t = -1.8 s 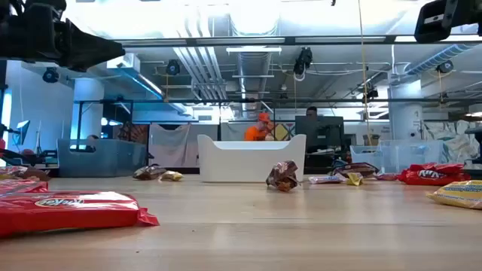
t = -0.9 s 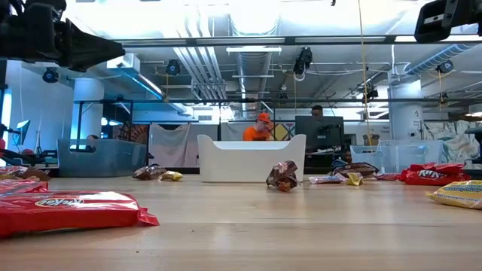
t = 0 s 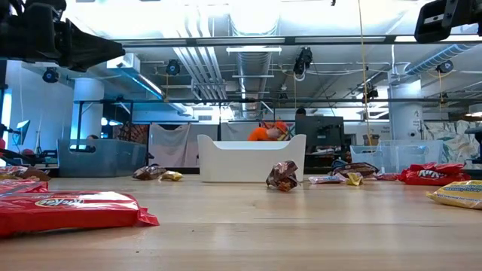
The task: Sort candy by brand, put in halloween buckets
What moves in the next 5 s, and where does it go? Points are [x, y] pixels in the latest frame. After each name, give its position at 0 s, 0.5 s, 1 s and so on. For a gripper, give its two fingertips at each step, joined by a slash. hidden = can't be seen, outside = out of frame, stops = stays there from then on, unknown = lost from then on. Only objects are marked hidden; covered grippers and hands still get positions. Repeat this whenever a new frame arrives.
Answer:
robot's left gripper: [123, 51]/[121, 48] [123, 51]/[121, 48] [123, 51]/[121, 48] [122, 38]/[117, 22] [126, 17]/outside [141, 59]/[138, 44] [160, 28]/[154, 18] [171, 19]/[164, 13] [175, 26]/[168, 20] [176, 20]/[170, 14] [176, 19]/[170, 13]
robot's right gripper: outside outside outside outside outside/[394, 1] [382, 4]/[374, 30] [360, 13]/[351, 36] [340, 106]/[333, 108] [338, 158]/[333, 155] [331, 176]/[328, 172] [332, 187]/[330, 184]

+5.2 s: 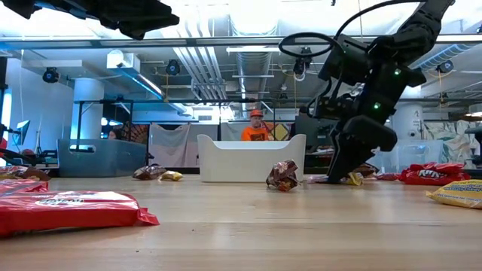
small silver-pink candy bar: [326, 179] [332, 158] [363, 132] [381, 123] [374, 137] [374, 142] hidden hidden hidden hidden hidden
small yellow candy packet: [354, 178] [365, 179] stops
robot's left gripper: [176, 19]/[170, 13] [177, 19]/[170, 13] [178, 13]/[172, 6] stops
robot's right gripper: [333, 186]/[331, 185] [340, 163]/[339, 163] [361, 103]/[362, 102] [388, 122]/[390, 121] [375, 136]/[377, 136] [372, 137]/[379, 135] [343, 122]/[350, 123] [356, 132]/[358, 132] [364, 157]/[365, 154] [363, 167]/[364, 163] [366, 179]/[366, 176]

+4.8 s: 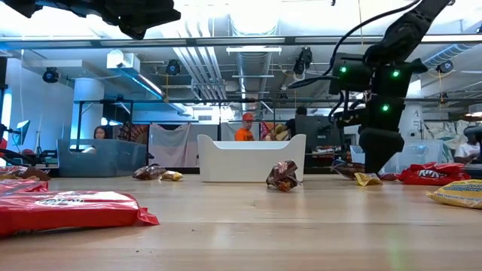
dark brown candy packet: [356, 171] [357, 169] [314, 123] [279, 104] [261, 125] [255, 136] hidden hidden hidden hidden hidden
small yellow candy bar: [170, 176] [170, 176] [170, 176] [170, 176] [170, 176] [170, 176] [170, 176] [170, 176] [170, 176] [173, 176] [177, 161]
robot's left gripper: [178, 15]/[172, 6] [178, 15]/[172, 6] [178, 15]/[172, 6] [177, 18]/[172, 9] [176, 23]/[171, 14] [175, 26]/[170, 17] [164, 48]/[157, 42] [164, 101]/[156, 105] [169, 134]/[164, 138] [174, 167]/[168, 172] [171, 176]/[168, 179]
robot's right gripper: [367, 180]/[367, 175] [366, 176]/[366, 176] [337, 131]/[338, 131] [272, 111]/[273, 111] [267, 139]/[268, 139] [261, 134]/[264, 133] [275, 107]/[278, 108] [279, 92]/[281, 95] [278, 96]/[281, 99] stops

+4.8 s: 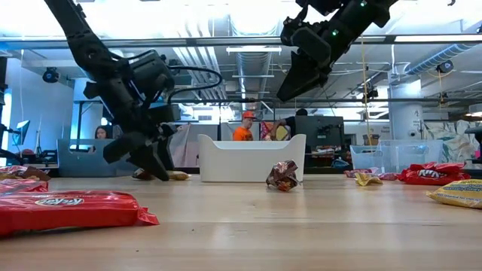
small yellow candy bar: [176, 175] [177, 140] [178, 105] [178, 65] [178, 24] [187, 11] [190, 11] [212, 41] [335, 105] [368, 133] [381, 153]
robot's left gripper: [173, 176]/[167, 180] [169, 178]/[169, 178] [174, 128]/[174, 128] [175, 32]/[175, 32] [173, 17]/[173, 17] [187, 14]/[187, 14] [190, 12]/[190, 12] [203, 44]/[190, 29] [196, 66]/[193, 53] [205, 54]/[203, 41] [201, 62]/[200, 47]
robot's right gripper: [279, 97]/[281, 100] [279, 97]/[282, 100] [276, 94]/[278, 97] [226, 54]/[229, 59] outside/[195, 8] outside/[190, 3] outside [211, 37]/[211, 37] [330, 102]/[330, 102] [370, 130]/[371, 129] [370, 135]/[377, 130]

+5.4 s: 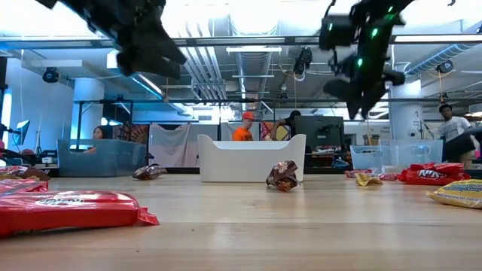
shiny brown candy packet: [150, 172] [150, 172] [150, 172] [149, 172] [149, 172] [148, 172] [174, 145] [200, 117] [226, 90] hidden hidden
robot's left gripper: [176, 76]/[181, 64] [148, 99]/[151, 96] [147, 118]/[152, 119] [149, 136]/[161, 136] [144, 155]/[156, 159] [146, 168]/[156, 174] [152, 171]/[155, 172] [175, 119]/[176, 118] [230, 92]/[231, 91] [241, 108]/[244, 105] [226, 78]/[225, 71]
robot's right gripper: [352, 117]/[362, 114] [328, 90]/[337, 91] [310, 100]/[321, 102] [302, 96]/[313, 99] [303, 98]/[314, 101] [303, 98]/[314, 101] [303, 99]/[314, 102] [303, 98]/[313, 101] [303, 97]/[313, 101] [309, 93]/[320, 98] [338, 104]/[349, 112]

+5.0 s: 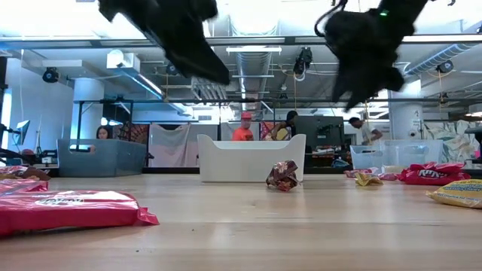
red KitKat bar: [432, 176] [432, 176] [432, 176] [416, 163] [354, 118] [330, 98] [410, 160] [421, 177] [415, 177] [370, 137] [290, 64]
red KitKat bar: [438, 171] [438, 171] [432, 172] [414, 158] [349, 107] [327, 91] [419, 164] [441, 175] [439, 175] stops
robot's left gripper: [226, 78]/[225, 71] outside outside outside outside outside outside [186, 1]/outside [186, 1]/outside outside outside
robot's right gripper: [338, 104]/[349, 112] [442, 147]/[456, 140] [444, 186]/[461, 181] [427, 171]/[430, 170] [366, 135]/[368, 136] [311, 88]/[311, 91] [428, 153]/[437, 153] [429, 162]/[430, 158] [430, 185]/[430, 181] [403, 163]/[404, 163] [268, 36]/[268, 39]

